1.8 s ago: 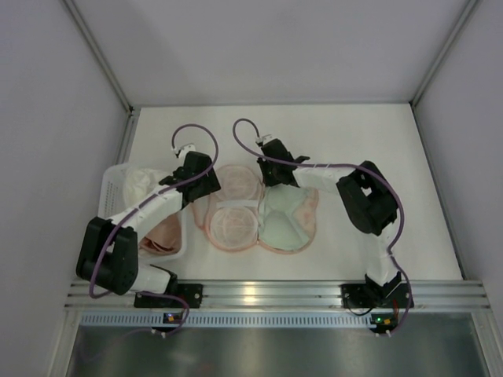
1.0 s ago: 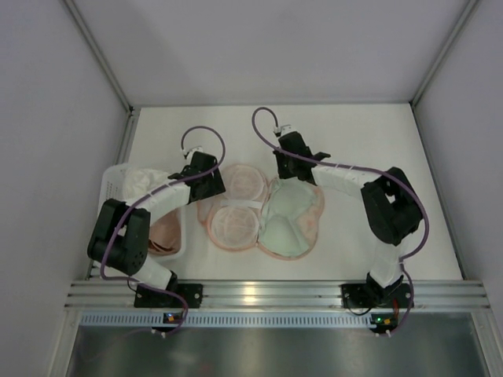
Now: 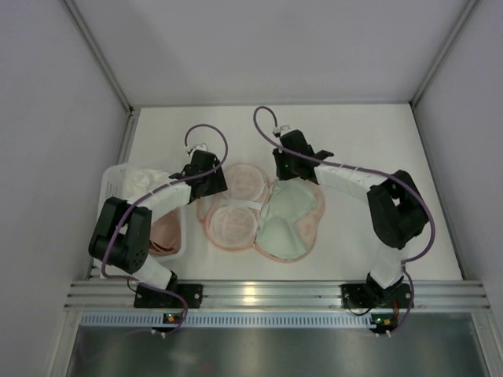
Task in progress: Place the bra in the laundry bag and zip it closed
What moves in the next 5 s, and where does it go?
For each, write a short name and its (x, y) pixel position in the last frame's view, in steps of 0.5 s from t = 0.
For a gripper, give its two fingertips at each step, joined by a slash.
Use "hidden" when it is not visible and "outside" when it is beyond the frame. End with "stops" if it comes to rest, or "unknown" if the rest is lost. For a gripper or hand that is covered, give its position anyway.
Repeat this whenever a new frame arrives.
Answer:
floral mesh laundry bag: (263, 213) (263, 213) (263, 213) (261, 212) (265, 208) (283, 213) (284, 215) (284, 214) (287, 205) (288, 210) (288, 210)
robot's left gripper: (206, 190)/(224, 186) (204, 189)/(221, 186) (207, 201)/(219, 198) (216, 197)/(216, 197) (244, 169)/(244, 169) (292, 199)/(309, 210) (259, 176)/(279, 180) (263, 194)/(281, 198) (259, 207)/(276, 213) (264, 179)/(283, 187) (291, 178)/(301, 195)
robot's right gripper: (277, 173)/(280, 173) (294, 174)/(298, 173) (315, 186)/(319, 186) (322, 192)/(326, 192) (325, 212)/(333, 214) (344, 200)/(359, 209) (333, 203)/(346, 208) (317, 202)/(320, 203) (283, 150)/(284, 150) (300, 152)/(313, 153) (323, 209)/(335, 214)

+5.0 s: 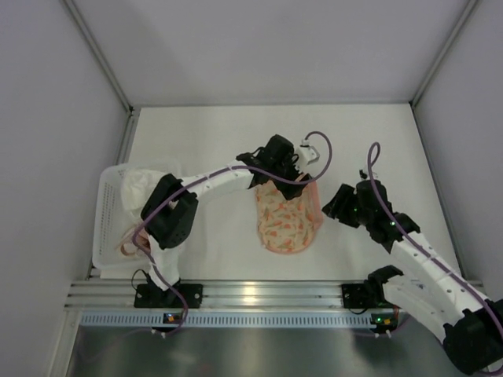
floral mesh laundry bag: (288, 210) (285, 210) (264, 209) (261, 207) (252, 202) (248, 199) (248, 199) (248, 199) (250, 202) (254, 204) (260, 206)
robot's left gripper: (291, 178)/(301, 195) (275, 176)/(292, 186) (237, 186)/(258, 185) (241, 190)/(262, 194) (252, 202)/(272, 208) (253, 203)/(273, 203) (253, 203)/(273, 202) (252, 202)/(272, 202) (256, 206)/(273, 211) (260, 209)/(275, 216) (259, 204)/(276, 211)
robot's right gripper: (323, 209)/(335, 214) (312, 230)/(323, 234) (302, 207)/(314, 210) (298, 207)/(301, 208) (297, 193)/(309, 194) (284, 221)/(295, 215) (286, 215)/(293, 212) (286, 213)/(287, 213) (295, 208)/(295, 208) (303, 203)/(303, 203) (309, 205)/(309, 205)

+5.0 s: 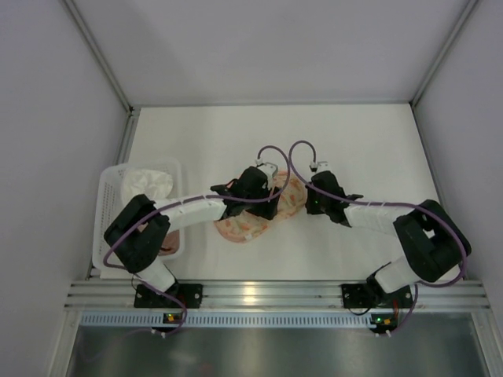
floral mesh laundry bag: (260, 206) (262, 205) (264, 202) (263, 176) (261, 173) (260, 171) (263, 169) stops
robot's left gripper: (259, 205)/(276, 212) (235, 210)/(255, 207) (227, 219)/(247, 215) (227, 177)/(246, 175) (258, 183)/(276, 182) (264, 191)/(281, 188) (269, 190)/(286, 186) (272, 195)/(288, 191) (269, 193)/(285, 188) (262, 192)/(279, 187) (256, 188)/(273, 187)
robot's right gripper: (308, 205)/(308, 205) (307, 216)/(307, 216) (307, 216)/(307, 216) (291, 208)/(291, 208) (288, 205)/(288, 205) (287, 205)/(287, 205) (286, 207)/(286, 207) (286, 207)/(286, 207) (293, 205)/(293, 205) (305, 197)/(305, 197) (307, 190)/(307, 190)

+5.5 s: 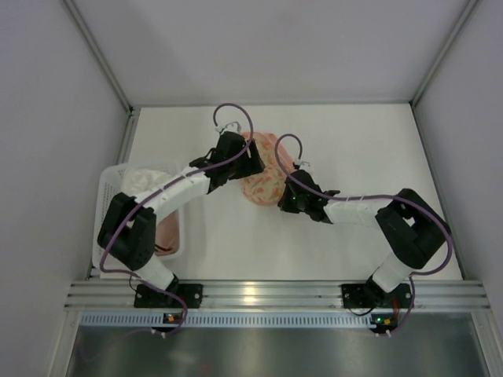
floral mesh laundry bag: (262, 168) (258, 167) (255, 167) (256, 165) (253, 165) (256, 165) (259, 164) (253, 168) (250, 167) (250, 166) (250, 162)
robot's left gripper: (246, 171)/(264, 166) (244, 186)/(259, 175) (248, 195)/(261, 182) (250, 195)/(263, 182) (238, 197)/(251, 184) (224, 194)/(238, 181) (223, 183)/(240, 175) (234, 189)/(250, 178) (237, 199)/(249, 185) (235, 201)/(247, 187) (221, 202)/(234, 188)
robot's right gripper: (279, 204)/(279, 204) (267, 205)/(267, 205) (265, 206)/(265, 206) (269, 205)/(269, 205) (282, 197)/(282, 197) (291, 187)/(291, 187) (287, 190)/(287, 190) (265, 203)/(265, 203) (256, 204)/(256, 204) (258, 202)/(258, 202) (273, 190)/(273, 190)

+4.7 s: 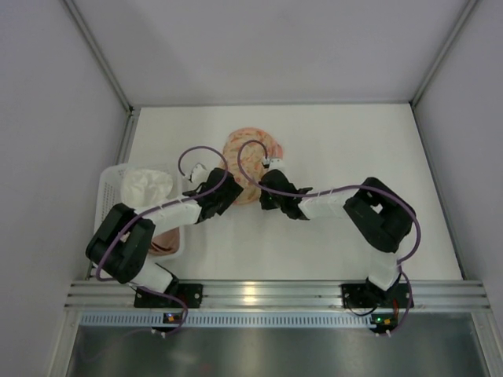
floral mesh laundry bag: (250, 165) (251, 161) (253, 167) (251, 167) (249, 167) (249, 167) (255, 168) (263, 172) (269, 176) (274, 179) (274, 185)
robot's left gripper: (227, 202)/(240, 188) (224, 199)/(238, 187) (229, 190)/(246, 183) (230, 189)/(250, 192) (239, 200)/(254, 208) (247, 202)/(249, 203) (245, 200)/(245, 200) (244, 203)/(244, 203) (238, 200)/(238, 200) (233, 196)/(233, 196) (230, 189)/(254, 201)
robot's right gripper: (262, 199)/(262, 199) (272, 191)/(272, 191) (267, 202)/(267, 202) (259, 194)/(259, 194) (261, 194)/(261, 194) (259, 196)/(259, 196) (272, 189)/(272, 189) (283, 192)/(283, 192) (304, 186)/(304, 186) (317, 174)/(317, 174) (317, 172)/(317, 172)

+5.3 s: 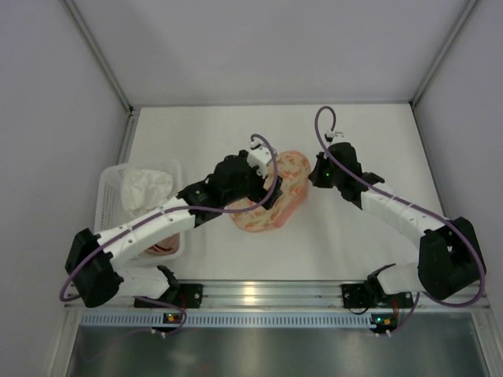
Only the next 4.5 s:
floral mesh laundry bag: (272, 193) (269, 194) (269, 197) (262, 202) (254, 207) (249, 202) (246, 203) (244, 164) (237, 158) (240, 157)
robot's left gripper: (260, 175)/(282, 193) (283, 185)/(304, 204) (287, 200)/(287, 200) (275, 204)/(275, 204) (262, 201)/(262, 201) (246, 186)/(246, 186) (249, 185)/(249, 185) (245, 142)/(245, 142) (241, 138)/(241, 138) (259, 141)/(259, 141)
robot's right gripper: (310, 176)/(310, 176) (304, 180)/(304, 180) (304, 181)/(304, 181) (312, 177)/(312, 177) (300, 178)/(300, 178) (293, 176)/(293, 176) (288, 177)/(288, 177) (300, 156)/(322, 158) (318, 161)/(343, 167) (332, 160)/(358, 168)

